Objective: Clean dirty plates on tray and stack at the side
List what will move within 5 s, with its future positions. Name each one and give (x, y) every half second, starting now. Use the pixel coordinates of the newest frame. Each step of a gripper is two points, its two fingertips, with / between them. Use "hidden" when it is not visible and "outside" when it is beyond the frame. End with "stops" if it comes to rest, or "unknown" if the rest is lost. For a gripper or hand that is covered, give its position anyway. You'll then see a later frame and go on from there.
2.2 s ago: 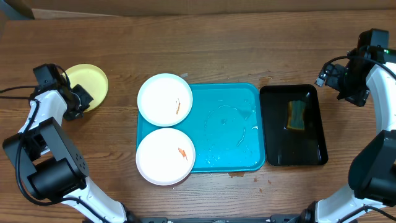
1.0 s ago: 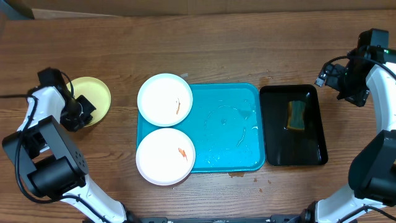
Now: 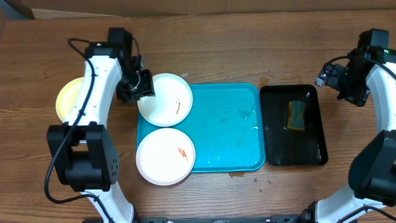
white plate: (165, 100) (165, 100) (165, 100) (182, 103) (202, 107) (209, 112) (218, 114) (228, 115) (225, 116) stops
robot's left gripper: (140, 97)/(154, 94) (131, 90)/(147, 86) (136, 98)/(148, 95) (155, 102)/(164, 99) (177, 106)/(190, 104) (184, 107)/(194, 107) (198, 116)/(207, 117) (192, 111)/(200, 112) (196, 114)/(199, 114) stops
robot's right gripper: (317, 84)/(346, 98) (317, 84)/(346, 98) (317, 84)/(346, 98) (317, 84)/(346, 98) (317, 84)/(346, 98) (317, 84)/(346, 98) (317, 84)/(346, 98) (317, 84)/(346, 98) (317, 84)/(346, 98) (308, 79)/(333, 94) (290, 109)/(307, 115)

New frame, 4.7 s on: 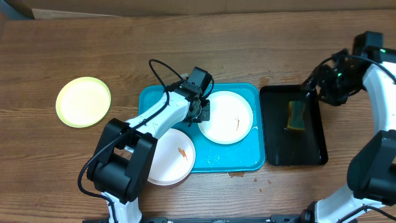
green and yellow sponge: (296, 115) (296, 116) (296, 117) (294, 118) (293, 119) (293, 121) (292, 120) (291, 121) (290, 127) (289, 129) (287, 131)
robot's right gripper: (300, 90)/(314, 100) (287, 115)/(307, 120) (287, 110)/(304, 115) (282, 110)/(303, 117) (284, 122)/(299, 126) (281, 119)/(302, 125) (291, 111)/(294, 112) (289, 117)/(294, 119) (291, 124)/(294, 125) (281, 129)/(286, 129) (281, 127)/(291, 128)

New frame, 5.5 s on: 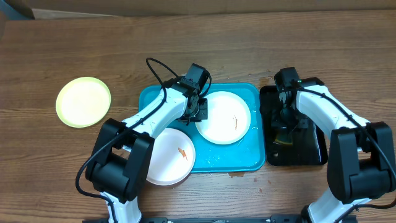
green and yellow sponge: (285, 132) (286, 127) (288, 117) (292, 112) (296, 111) (301, 110) (288, 112) (287, 107) (270, 110) (254, 114) (244, 117)
robot's right gripper: (284, 128)/(289, 129) (288, 118)/(288, 118) (289, 111)/(289, 111) (296, 103)/(296, 103) (301, 103)/(301, 103) (302, 104)/(302, 104) (289, 107)/(289, 107) (287, 100)/(287, 100) (246, 98)/(246, 98) (249, 107)/(249, 107) (244, 115)/(244, 115)

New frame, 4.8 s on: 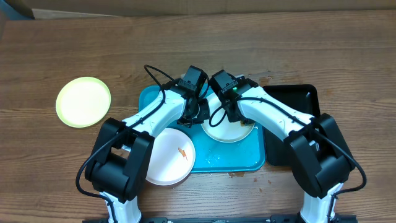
white plate: (228, 116) (227, 117) (227, 117) (227, 118) (227, 118) (227, 118) (227, 118) (227, 117) (227, 116) (227, 114) (225, 107)
green and yellow sponge: (244, 116) (244, 118) (236, 119) (243, 110) (277, 108) (292, 110) stops
robot's right gripper: (249, 111)/(249, 111) (242, 117)/(242, 117) (233, 118)/(233, 118) (229, 107)/(229, 107) (286, 102)/(286, 102) (290, 108)/(298, 109) (293, 87)/(313, 91) (317, 83)/(346, 95) stops

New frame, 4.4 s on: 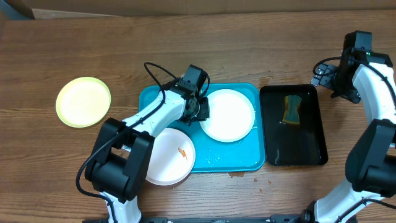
white plate: (227, 116) (226, 109) (227, 97) (252, 97) (281, 108) (298, 112) (302, 111) (295, 112) (253, 101) (163, 79) (96, 87)
robot's left gripper: (197, 116)/(203, 115) (201, 118)/(201, 118) (199, 95)/(199, 95) (225, 87)/(225, 87) (257, 100)/(257, 100) (276, 104)/(276, 104) (284, 101)/(284, 101) (279, 106)/(279, 106) (237, 89)/(237, 89) (129, 84)/(129, 84) (55, 111)/(55, 111)

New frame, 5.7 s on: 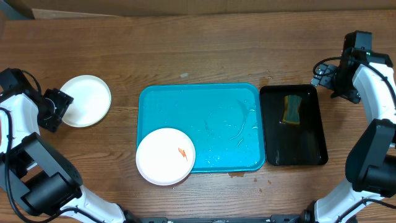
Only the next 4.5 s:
pinkish white plate: (165, 157) (165, 157) (165, 157) (165, 157) (165, 157) (165, 157) (173, 150) (185, 140) stops
robot's left gripper: (61, 121)/(72, 103) (117, 122)/(125, 109) (149, 145)/(162, 139) (140, 157)/(148, 153) (139, 174)/(147, 170) (142, 182)/(148, 178) (153, 175)/(155, 173) (165, 144)/(171, 139) (149, 129)/(157, 126) (159, 135)/(163, 134)

